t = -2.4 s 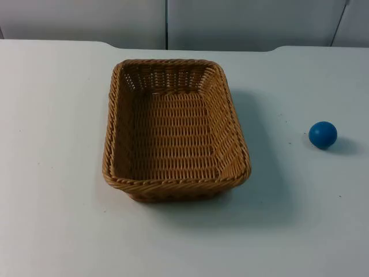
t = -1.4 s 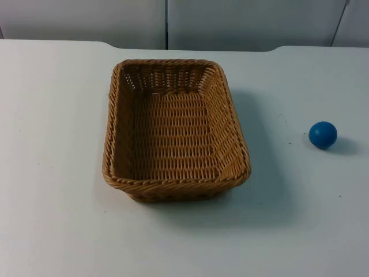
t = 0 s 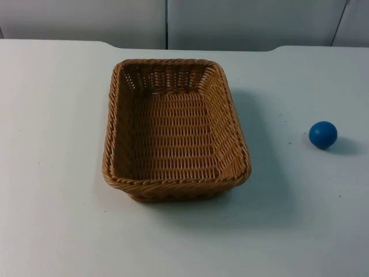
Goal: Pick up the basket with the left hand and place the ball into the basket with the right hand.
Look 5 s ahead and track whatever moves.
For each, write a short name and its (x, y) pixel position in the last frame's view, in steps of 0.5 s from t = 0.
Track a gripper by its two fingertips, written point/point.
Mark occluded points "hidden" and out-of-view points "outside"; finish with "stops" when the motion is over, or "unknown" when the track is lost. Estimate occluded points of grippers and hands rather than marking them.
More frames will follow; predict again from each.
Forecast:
brown wicker basket: (175, 130) (175, 130) (175, 130) (175, 130) (175, 130) (179, 129) (176, 130) (185, 101) (172, 73) (150, 64) (152, 63)
robot's left gripper: outside (69, 75)/(126, 75) (108, 115)/(159, 108) (97, 120)/(148, 119) (99, 135)/(150, 132) (123, 134)/(130, 133) (121, 130)/(128, 129) (134, 86)/(141, 85) (115, 62)/(123, 58) (98, 53)/(105, 51) (99, 48)/(106, 45)

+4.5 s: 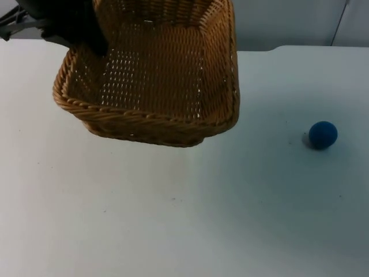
brown wicker basket: (150, 64) (152, 63) (154, 63) (153, 61) (145, 68) (139, 73) (138, 74) stops
robot's left gripper: (98, 53)/(105, 51) (99, 48)/(106, 45) (102, 61)/(109, 58) (102, 62)/(108, 58) (90, 66)/(96, 63) (87, 66)/(93, 63) (86, 67)/(93, 64) stops
robot's right gripper: outside outside outside outside outside (322, 90)/outside (314, 120)/(363, 119) (306, 119)/(353, 118) (289, 138)/(335, 135) (289, 140)/(335, 137) (306, 138)/(333, 136)

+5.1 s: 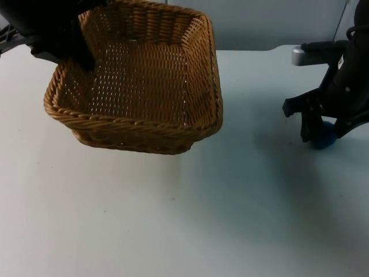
brown wicker basket: (137, 77) (137, 77) (139, 76) (141, 75) (142, 73) (144, 70) (145, 69) (144, 71) stops
blue ball: (323, 135) (326, 123) (324, 69) (317, 27) hidden (180, 27) (173, 42) (186, 76) (188, 90) stops
robot's left gripper: (85, 69)/(92, 66) (85, 69)/(92, 66) (87, 68)/(93, 65) (90, 67)/(96, 64) (92, 65)/(98, 62) stops
robot's right gripper: (306, 138)/(333, 136) (309, 137)/(333, 135) (318, 79)/(344, 77) (270, 14)/(299, 11) outside (172, 15)/(198, 11) (153, 44)/(178, 37) (139, 64)/(186, 47) (134, 61)/(182, 44) (148, 14)/(201, 0) outside

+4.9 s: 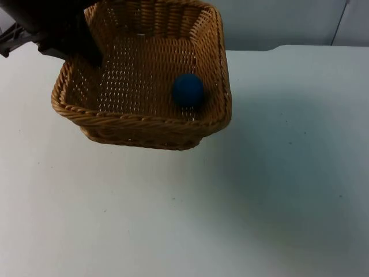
brown wicker basket: (144, 73) (143, 74) (143, 75) (143, 76) (148, 84) (167, 113) (179, 121) (180, 123) (180, 124) (182, 126) (185, 128)
blue ball: (188, 90) (187, 91) (187, 92) (187, 94) (190, 104) (201, 137) (212, 138) (213, 140) (213, 140) (214, 140) (217, 141)
robot's left gripper: (93, 64)/(100, 61) (93, 64)/(100, 61) (93, 65)/(99, 62) (92, 65)/(99, 62) (101, 71)/(107, 68) (118, 103)/(124, 101) (131, 123)/(137, 120) (133, 125)/(139, 122) (123, 131)/(148, 118) (121, 119)/(153, 100) (115, 123)/(158, 99)

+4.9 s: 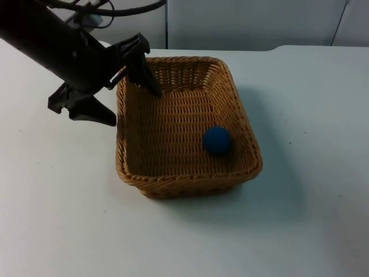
robot's left gripper: (119, 122)/(158, 99) (58, 92)/(111, 87) outside outside stops

